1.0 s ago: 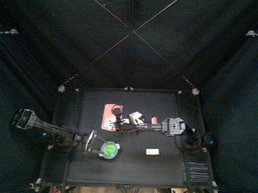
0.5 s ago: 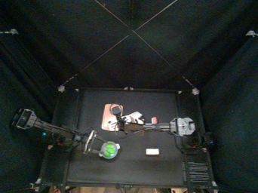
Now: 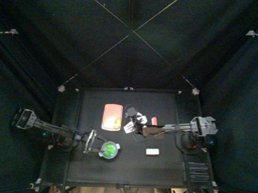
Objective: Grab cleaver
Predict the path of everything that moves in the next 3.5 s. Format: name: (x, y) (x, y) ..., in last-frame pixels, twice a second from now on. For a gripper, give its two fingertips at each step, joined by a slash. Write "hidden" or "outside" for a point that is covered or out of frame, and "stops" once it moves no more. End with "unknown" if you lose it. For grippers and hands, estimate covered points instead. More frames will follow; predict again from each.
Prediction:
right gripper: (125, 125)/(137, 116) (135, 125)/(146, 117) (135, 124)/(146, 118) (135, 125)/(146, 118) (135, 125)/(145, 118) (135, 125)/(144, 118) (135, 123)/(142, 118) (135, 122)/(140, 118)

